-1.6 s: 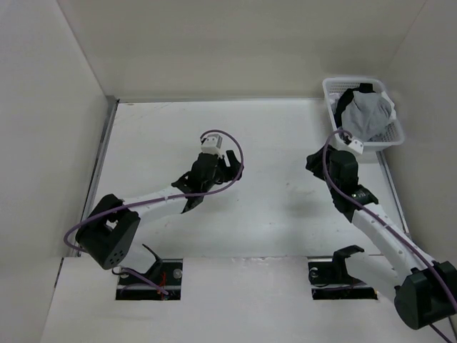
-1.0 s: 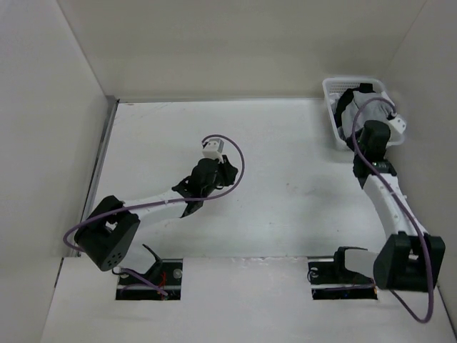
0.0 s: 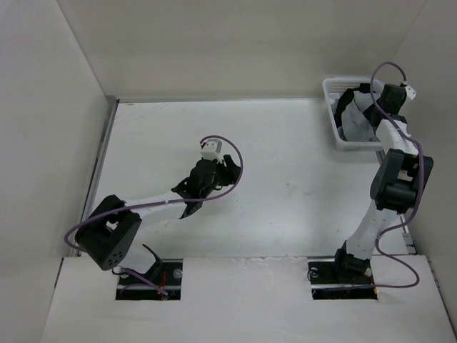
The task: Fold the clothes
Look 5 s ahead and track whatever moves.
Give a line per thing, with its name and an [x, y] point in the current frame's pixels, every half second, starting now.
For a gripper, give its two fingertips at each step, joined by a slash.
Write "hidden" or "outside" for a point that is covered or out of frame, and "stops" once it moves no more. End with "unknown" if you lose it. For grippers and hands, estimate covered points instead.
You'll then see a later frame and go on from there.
grey tank top: [364, 116] [328, 130] [289, 145] [250, 161] [250, 160] [251, 153] [248, 143] [234, 150] [214, 175] [215, 172] [219, 171]
robot's left gripper: [230, 168]/[242, 168] [229, 167]/[241, 168] [207, 153]/[219, 150] [210, 169]/[220, 167] [232, 191]/[242, 191] [235, 184]/[237, 184] [226, 106]/[228, 105] [189, 123]/[195, 119] [178, 159]/[182, 156] [191, 184]/[196, 182] [193, 173]/[197, 171]
robot's right gripper: [371, 114]/[371, 114] [364, 78]/[364, 78] [297, 77]/[297, 77] [269, 127]/[275, 128] [288, 168]/[297, 172] [283, 163]/[283, 163] [311, 96]/[311, 96] [204, 185]/[208, 182] [245, 178]/[245, 178] [259, 186]/[266, 187] [264, 179]/[264, 179]

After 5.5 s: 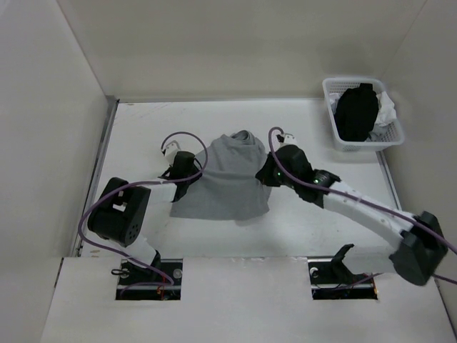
grey tank top: [227, 179] [233, 166] [231, 165] [231, 165] [229, 165] [227, 165] [226, 164] [225, 163] [225, 163] [225, 163] [230, 150]
robot's left gripper: [193, 173]/[198, 170] [186, 178]/[192, 174] [190, 212]/[196, 208] [194, 217]/[202, 213] [200, 215]/[202, 214] [180, 197]/[182, 196] [178, 193]/[180, 192] [176, 187]/[178, 186] [175, 185]/[176, 184] [175, 184]/[176, 183] [175, 153]/[177, 151]
robot's right gripper: [257, 175]/[257, 175] [268, 149]/[269, 149] [277, 158]/[283, 161] [275, 157]/[281, 160] [273, 156]/[280, 159] [282, 175]/[289, 178] [273, 184]/[280, 187] [275, 180]/[278, 181] [271, 179]/[275, 180] [271, 182]/[271, 182] [281, 150]/[281, 150]

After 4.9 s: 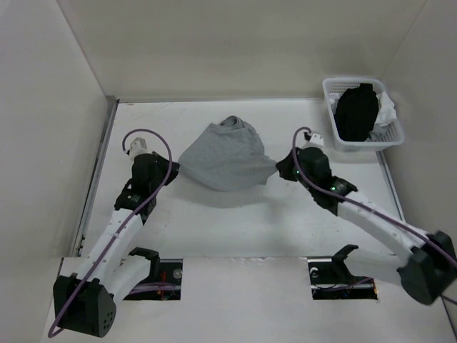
grey tank top: [228, 156] [238, 115] [238, 148] [235, 108] [232, 92] [230, 156] [224, 171] [226, 149] stops
robot's left gripper: [176, 164]/[178, 163] [105, 75]/[106, 74] [149, 57]/[150, 55] [164, 55]/[165, 53] [159, 86]/[160, 85] [166, 187]/[168, 186] [166, 156]/[168, 154] [172, 125]/[177, 118] [169, 172]/[176, 163] [174, 181]/[179, 174] [177, 176]/[179, 173]
robot's right gripper: [277, 163]/[277, 163] [371, 64]/[371, 64] [319, 40]/[319, 40] [296, 35]/[296, 35] [313, 94]/[313, 94] [277, 210]/[277, 210] [275, 158]/[275, 158] [271, 112]/[278, 116] [268, 154]/[269, 155] [274, 179]/[280, 182] [269, 177]/[273, 181]

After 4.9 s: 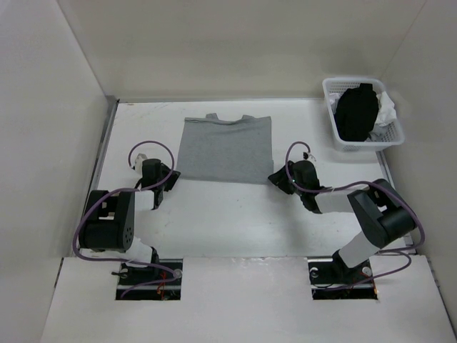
grey tank top: [226, 150] [226, 150] [224, 152] [220, 181] [224, 184] [226, 181] [224, 188] [224, 192] [224, 193] [230, 192] [243, 190]
robot's left gripper: [177, 176]/[179, 173] [177, 176]/[178, 173] [175, 172]/[176, 170] [149, 143]/[150, 142] [170, 154]/[172, 153] [178, 136]/[179, 134] [168, 171]/[169, 170] [167, 205]/[170, 201] [181, 192]/[185, 188] [208, 183]/[213, 180] [215, 172]/[220, 169]
robot's right gripper: [269, 177]/[274, 181] [270, 180]/[272, 182] [272, 178]/[272, 178] [294, 163]/[294, 163] [284, 154]/[284, 154] [278, 137]/[278, 137] [278, 181]/[278, 181] [278, 206]/[281, 208] [271, 195]/[277, 198] [279, 187]/[279, 187] [266, 169]/[266, 169]

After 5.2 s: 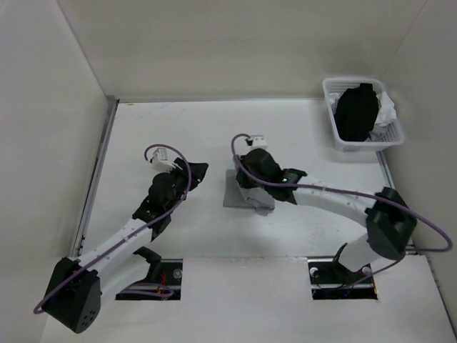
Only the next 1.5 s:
robot's left gripper: [201, 168]/[206, 164] [203, 178]/[209, 173] [190, 188]/[201, 181] [189, 191]/[201, 185]
robot's right gripper: [237, 177]/[239, 176] [241, 183]/[241, 183] [303, 176]/[311, 180] [301, 174]/[309, 180]

